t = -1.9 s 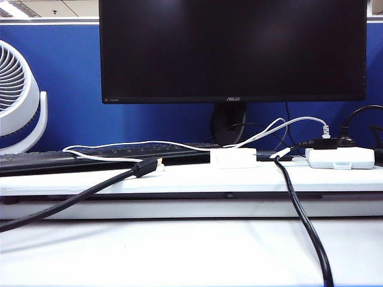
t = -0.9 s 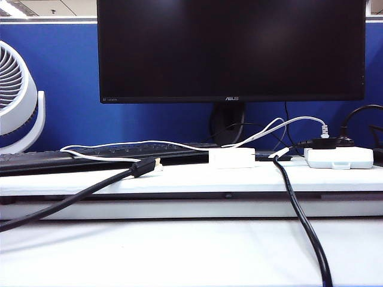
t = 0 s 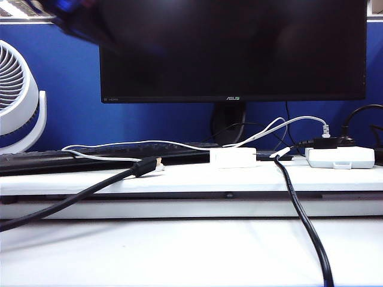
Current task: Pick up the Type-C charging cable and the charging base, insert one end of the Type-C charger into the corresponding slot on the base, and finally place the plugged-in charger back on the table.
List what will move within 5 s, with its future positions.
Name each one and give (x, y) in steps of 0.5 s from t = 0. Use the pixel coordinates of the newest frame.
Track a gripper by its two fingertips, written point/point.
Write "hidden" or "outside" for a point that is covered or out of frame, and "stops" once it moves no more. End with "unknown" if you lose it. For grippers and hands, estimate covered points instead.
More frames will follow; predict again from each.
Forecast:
robot's left gripper: (115, 51)/(116, 50) (155, 142)/(156, 143) (143, 152)/(159, 160) (149, 162)/(163, 171) (156, 167)/(159, 169) (157, 167)/(160, 169) (161, 128)/(168, 131) (145, 152)/(157, 159) (150, 148)/(163, 153) (149, 167)/(163, 173) (148, 174)/(165, 180)
robot's right gripper: outside outside outside outside outside outside (293, 5)/(295, 6) (290, 4)/(292, 5) stops

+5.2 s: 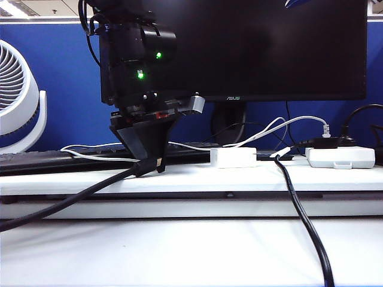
white Type-C charging cable: (160, 142) (159, 142) (163, 115) (163, 103) (168, 101) stops
robot's left gripper: (150, 175)/(165, 179) (156, 177)/(159, 177) (207, 44)/(209, 40) outside outside outside outside outside outside outside outside
robot's right gripper: (288, 3)/(290, 5) (288, 3)/(290, 5) (288, 3)/(290, 4) outside outside outside (235, 37)/(236, 40) outside outside outside outside

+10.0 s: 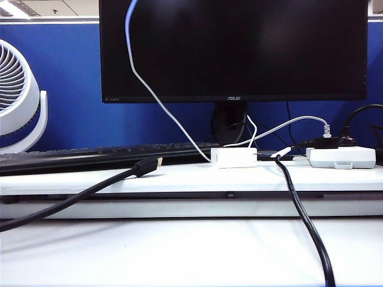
white Type-C charging cable: (168, 98) (168, 98) (168, 97) (167, 98) (165, 98) (165, 96) (161, 97) (161, 97) (160, 98) (160, 99) (156, 101)
white charging base: (233, 158) (233, 158) (233, 158) (233, 158) (233, 158) (233, 158) (233, 158) (233, 158) (234, 157) (242, 132) hidden
robot's right gripper: outside outside outside outside outside (228, 23)/(230, 24) (231, 104)/(232, 104) (227, 145)/(227, 134) (231, 171)/(230, 160) (238, 147)/(237, 138) outside

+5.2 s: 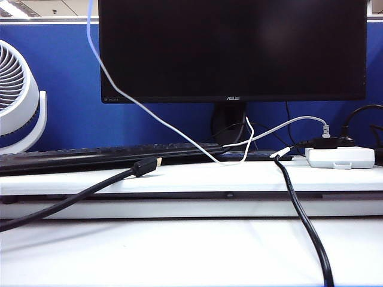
white Type-C charging cable: (155, 102) (157, 102) (156, 104) (160, 102) (169, 98) (181, 93) (190, 88) (191, 87) stops

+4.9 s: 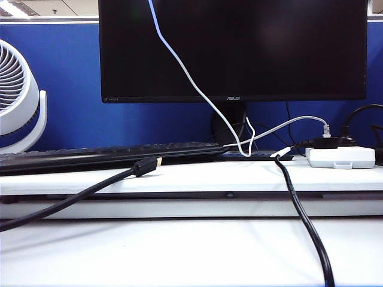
white Type-C charging cable: (193, 85) (192, 87) (193, 87) (195, 87) (195, 88) (184, 97) (183, 100) (184, 100) (184, 99) (181, 101) (181, 101)

